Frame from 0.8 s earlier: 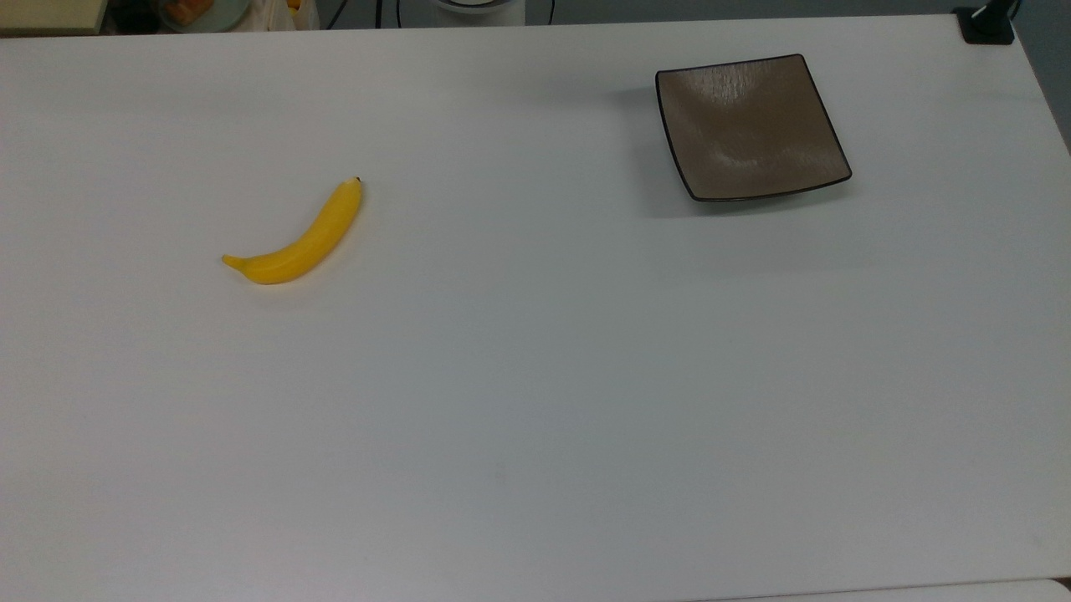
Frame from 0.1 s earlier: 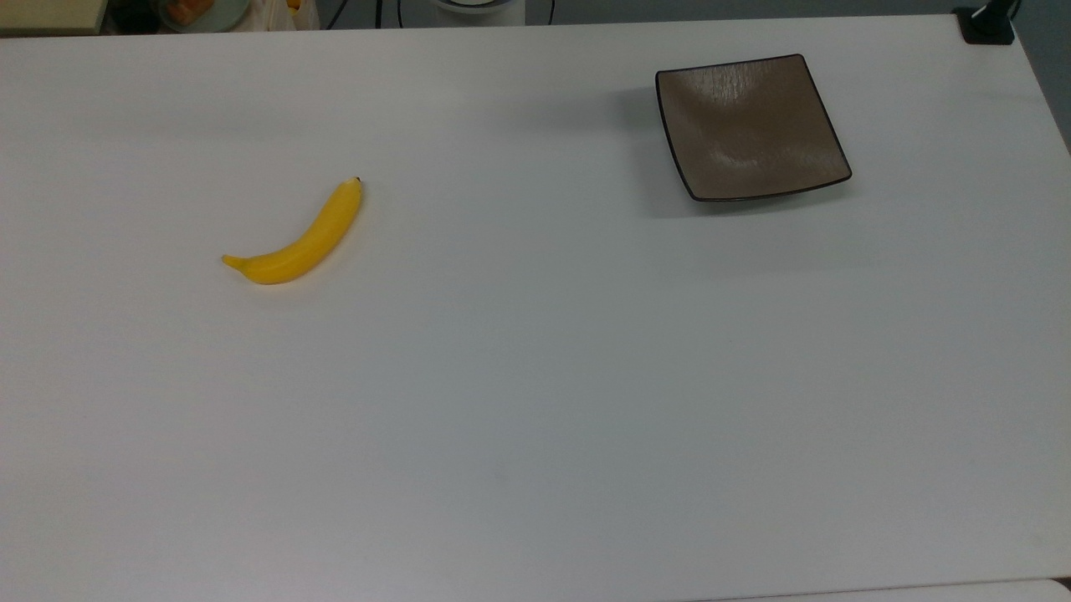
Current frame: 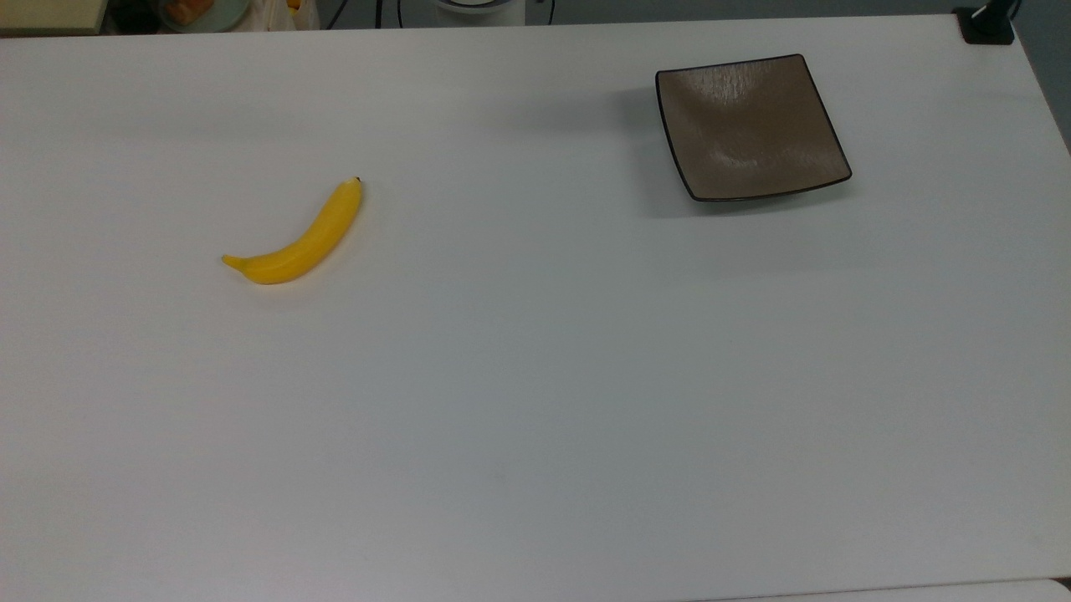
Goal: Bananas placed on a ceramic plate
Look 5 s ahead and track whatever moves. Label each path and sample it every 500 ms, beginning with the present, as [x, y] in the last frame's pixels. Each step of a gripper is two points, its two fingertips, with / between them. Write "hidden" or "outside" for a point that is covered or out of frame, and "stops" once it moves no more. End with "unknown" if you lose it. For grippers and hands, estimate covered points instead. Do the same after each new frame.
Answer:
yellow banana: [310, 244] [310, 244] [310, 244] [310, 244] [310, 244] [310, 244] [310, 244] [306, 247] [305, 252] [327, 237] [359, 178]
gripper: outside [323, 69]/[408, 85] [277, 126]/[349, 149] [295, 196]/[361, 219] [294, 226]/[358, 249] [292, 231]/[353, 255] [295, 238]/[347, 258] [297, 242]/[335, 254] [308, 246]/[330, 251] [324, 242]/[346, 246] [362, 171]/[387, 174]

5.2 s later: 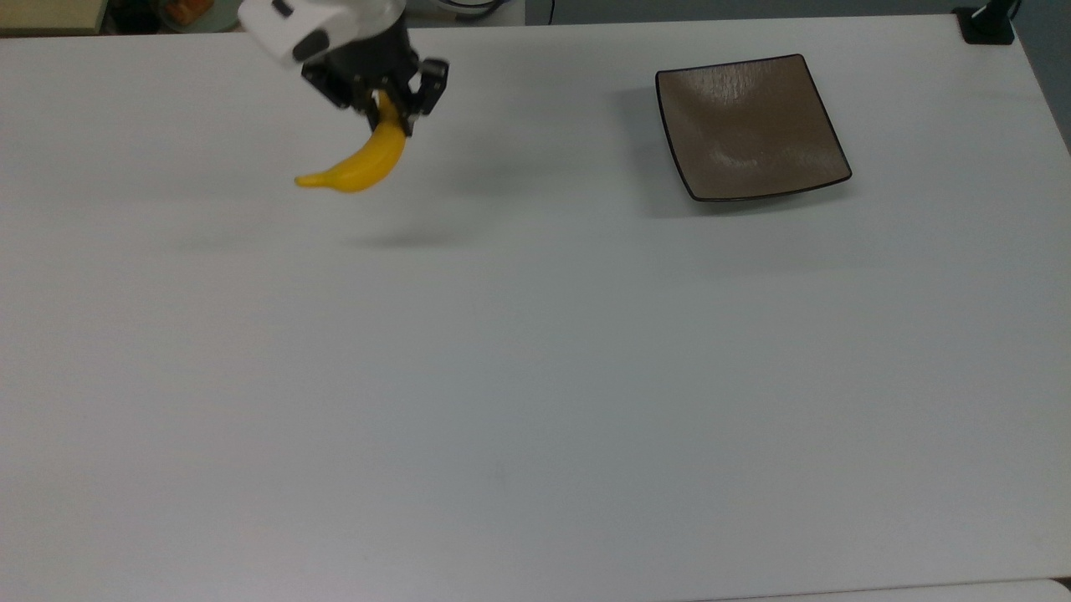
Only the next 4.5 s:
yellow banana: [373, 142] [503, 93] [617, 79] [698, 77] [726, 112] [733, 128] [760, 132] [739, 121] stops
gripper: [380, 127]/[407, 129] [492, 66]/[520, 63] [617, 51]/[643, 49] [697, 58]/[720, 59] [728, 103]/[749, 106] [734, 114]/[760, 119] [707, 97]/[777, 114] [587, 11]/[665, 45] [436, 4]/[522, 24] [412, 36]/[505, 31]

